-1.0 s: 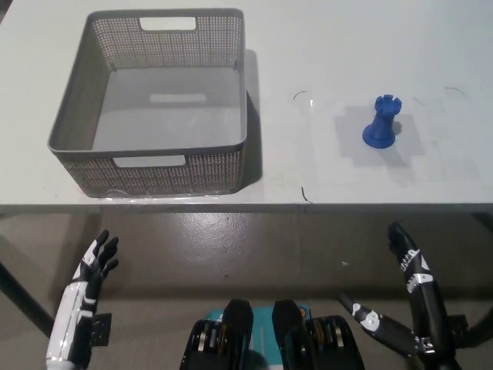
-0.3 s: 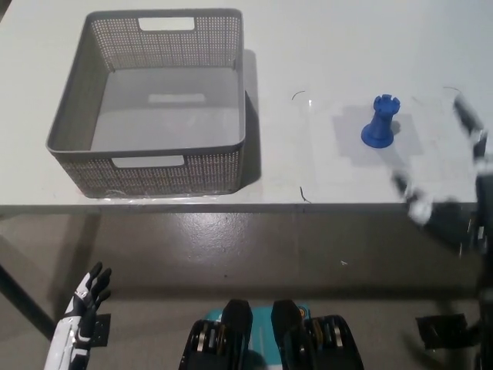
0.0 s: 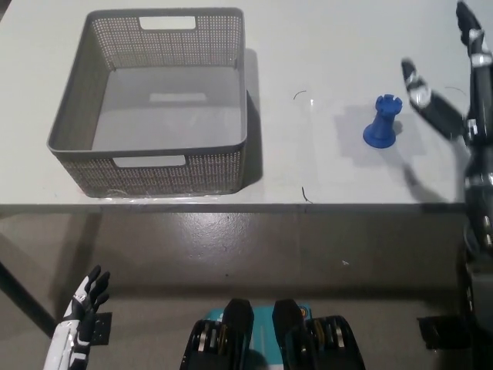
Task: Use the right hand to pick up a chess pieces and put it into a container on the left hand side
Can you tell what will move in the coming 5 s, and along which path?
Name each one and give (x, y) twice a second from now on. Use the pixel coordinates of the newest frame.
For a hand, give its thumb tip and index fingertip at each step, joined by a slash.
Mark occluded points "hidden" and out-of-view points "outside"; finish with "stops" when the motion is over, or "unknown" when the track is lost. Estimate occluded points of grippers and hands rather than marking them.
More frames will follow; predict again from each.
blue rook chess piece: (382, 123) (382, 123) (382, 123) (382, 123) (382, 123) (382, 123) (386, 121) (383, 115) (358, 0) hidden (176, 58)
left robot hand: (91, 311)/(99, 267) (85, 317)/(92, 272) (85, 322)/(92, 277) (82, 323)/(89, 278) (80, 324)/(88, 278) (81, 323)/(88, 277) (79, 320)/(88, 272) (74, 319)/(85, 269) (73, 327)/(84, 276) (80, 334)/(89, 288) (110, 336)/(119, 282)
right robot hand: (406, 62)/(461, 4) (380, 25)/(426, 0) (360, 62)/(400, 39) (366, 92)/(403, 73) (364, 106)/(401, 87) (369, 103)/(399, 87) (376, 98)/(382, 89) (369, 95)/(374, 81) outside outside (150, 31)/(157, 5)

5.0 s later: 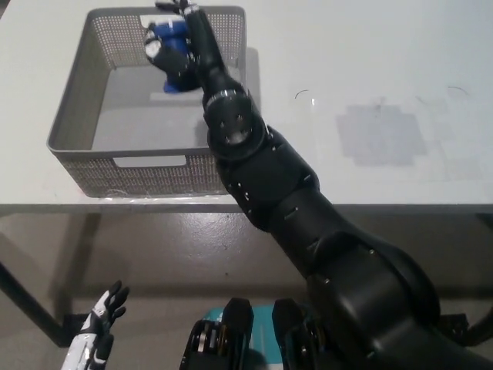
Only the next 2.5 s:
blue rook chess piece: (176, 58) (192, 95) (177, 129) stops
left robot hand: (110, 336)/(119, 282) (125, 330)/(136, 276) (130, 330)/(143, 276) (131, 330)/(143, 277) (129, 331)/(140, 280) (103, 312)/(114, 262)
right robot hand: (150, 31)/(157, 5) (170, 57)/(192, 18) (173, 49)/(223, 0) (236, 27)/(305, 0) (349, 171)/(410, 111) (364, 287)/(417, 222)

